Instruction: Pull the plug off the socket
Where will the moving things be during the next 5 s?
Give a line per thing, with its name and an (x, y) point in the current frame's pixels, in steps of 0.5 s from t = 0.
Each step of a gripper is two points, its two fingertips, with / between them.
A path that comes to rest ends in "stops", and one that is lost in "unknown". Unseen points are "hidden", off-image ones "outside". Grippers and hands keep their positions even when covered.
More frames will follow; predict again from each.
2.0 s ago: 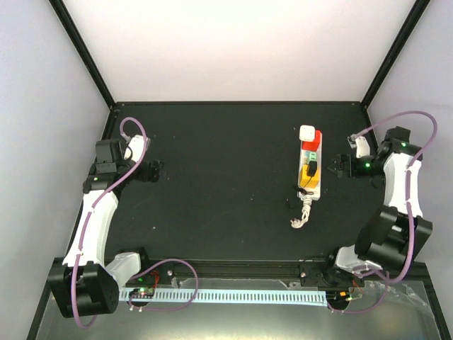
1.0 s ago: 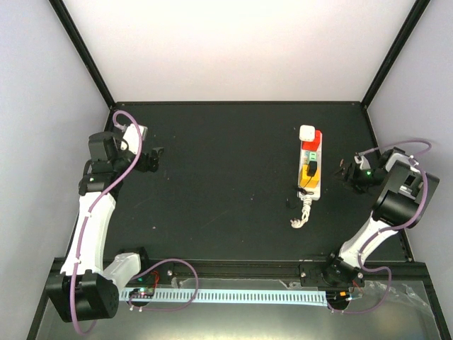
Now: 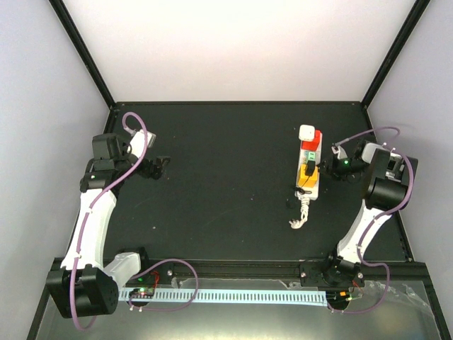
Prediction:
white power strip: (309, 166) (288, 165) (261, 172) (248, 178) (248, 178) (248, 178) (243, 180) (240, 180) stops
black adapter with cable: (310, 168) (289, 169) (260, 179) (246, 184) (246, 184) (245, 184) (232, 183) (221, 180) stops
yellow cube adapter: (308, 176) (288, 177) (261, 186) (247, 191) (247, 191) (246, 191) (232, 190) (223, 187) stops
green plug: (311, 157) (288, 157) (260, 165) (246, 170) (246, 170) (246, 170) (242, 171) stops
red cube adapter: (311, 140) (285, 140) (256, 148) (244, 152) (244, 152) (244, 152) (248, 154) (252, 157) stops
white square charger: (306, 133) (280, 134) (249, 142) (238, 147) (238, 147) (238, 147) (242, 146) (247, 147) stops
left gripper: (170, 158)/(164, 171) (170, 158)/(164, 171) (171, 165)/(164, 177) (176, 172)/(166, 183) (176, 172)/(166, 183) (176, 169)/(166, 181) (176, 168)/(167, 179) (186, 169)/(175, 180) (194, 166)/(183, 176) (199, 162)/(189, 172) (208, 167)/(197, 176)
right gripper: (317, 165)/(318, 168) (295, 165)/(296, 168) (268, 173)/(269, 175) (257, 182)/(258, 184) (265, 193)/(266, 195) (254, 209)/(255, 211) (237, 211)/(238, 214) (229, 200)/(230, 203) (235, 183)/(237, 186) (233, 185)/(237, 189) (221, 196)/(230, 199)

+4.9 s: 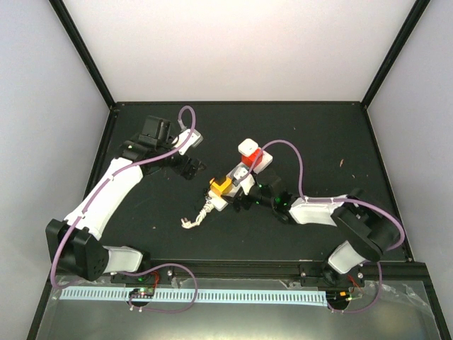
black adapter with cable: (220, 180) (220, 180) (220, 180) (220, 180) (219, 178) (219, 178) (217, 175) (212, 169) (198, 152) (171, 120) (159, 112)
yellow cube adapter: (222, 186) (222, 186) (222, 186) (222, 186) (221, 185) (220, 185) (218, 183) (215, 181) stops
left gripper: (207, 166)/(196, 175) (215, 173)/(204, 182) (222, 176)/(210, 187) (225, 177)/(215, 187) (224, 176)/(216, 183) (223, 176)/(216, 182) (221, 173)/(214, 180) (217, 167)/(209, 174) (203, 150)/(196, 157) (176, 116)/(172, 126) (163, 108)/(161, 118)
right gripper: (222, 196)/(230, 199) (218, 197)/(228, 201) (217, 194)/(227, 201) (217, 193)/(226, 200) (216, 193)/(226, 200) (215, 192)/(224, 199) (213, 191)/(223, 198) stops

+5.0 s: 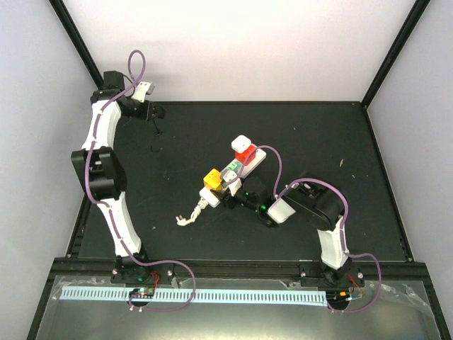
black adapter with cable: (159, 112) (156, 122) (150, 128) (150, 131) stops
left gripper: (163, 108)/(161, 118) (160, 118)/(157, 127) (155, 124)/(151, 133) (154, 125)/(150, 135) (148, 118)/(146, 131) (145, 118)/(142, 132) (152, 125)/(148, 141) (174, 150)/(166, 164) (200, 172)/(189, 185) (205, 179)/(195, 192) (210, 181)/(199, 195)
right gripper: (211, 190)/(220, 198) (211, 190)/(220, 198) (211, 190)/(220, 198) (211, 190)/(220, 198) (211, 191)/(221, 198) (213, 199)/(224, 202) (216, 202)/(226, 205) (228, 184)/(236, 190) (229, 178)/(237, 184) (227, 177)/(235, 183) (225, 176)/(234, 182)

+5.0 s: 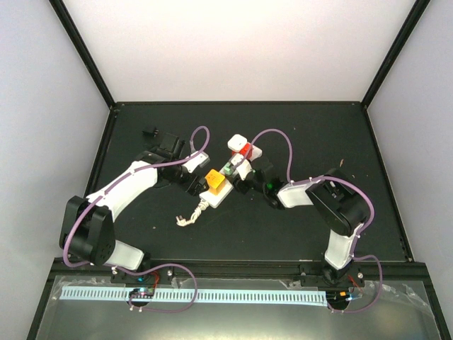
yellow cube adapter: (215, 181) (215, 181) (215, 181) (215, 181) (214, 181) (214, 183) (214, 183) (213, 182) (212, 182) (210, 181) (202, 178)
left gripper: (210, 181)/(199, 195) (211, 181)/(200, 195) (220, 180)/(209, 197) (223, 181)/(211, 196) (222, 181)/(209, 195) (221, 183)/(209, 195) (221, 183)/(209, 195) (220, 182)/(208, 195) (219, 182)/(207, 195) (217, 181)/(205, 193) (209, 177)/(196, 190)
right gripper: (225, 176)/(234, 182) (225, 176)/(234, 182) (228, 174)/(237, 181) (239, 174)/(247, 169) (249, 173)/(255, 169) (232, 178)/(240, 176) (230, 178)/(237, 176) stops

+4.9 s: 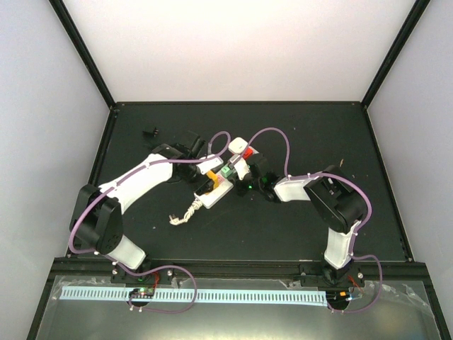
yellow cube adapter: (208, 181) (166, 159) (131, 150) (121, 179) (116, 197) stops
left gripper: (214, 181)/(202, 193) (172, 154)/(163, 170) (141, 144)/(132, 159) (131, 174)/(120, 187) (126, 193)/(113, 205) (128, 192)/(113, 206) (129, 184)/(114, 199) (128, 152)/(118, 166) (145, 136)/(136, 150) (180, 148)/(169, 162) (212, 162)/(201, 175)
right gripper: (228, 178)/(236, 176) (229, 179)/(237, 177) (231, 181)/(239, 179) (231, 183)/(239, 180) (231, 184)/(239, 181) (231, 184)/(239, 181) (231, 184)/(239, 180) (232, 178)/(241, 175) (237, 169)/(246, 166) (245, 163)/(253, 160) (247, 169)/(255, 166)

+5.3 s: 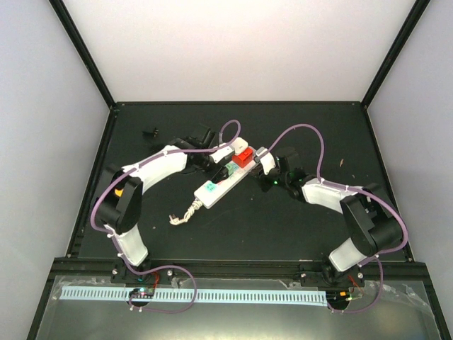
green plug: (227, 171) (227, 171) (227, 171) (227, 172) (227, 173) (227, 173) (227, 173) (224, 169) (202, 162) (164, 165) (156, 176)
left gripper: (229, 170)/(217, 182) (231, 168)/(220, 179) (230, 168)/(222, 177) (230, 170)/(223, 178) (231, 171)/(223, 179) (231, 171)/(223, 179) (230, 170)/(223, 179) (227, 166)/(220, 175) (205, 159)/(198, 168) (166, 159)/(160, 170) (159, 170)/(153, 181)
right gripper: (248, 173)/(256, 169) (248, 174)/(256, 169) (248, 174)/(256, 169) (243, 176)/(251, 172) (238, 177)/(246, 174) (236, 178)/(243, 175) (233, 177)/(241, 175) (232, 176)/(240, 174) (232, 175)/(240, 173) (234, 173)/(242, 171) (239, 176)/(247, 172)

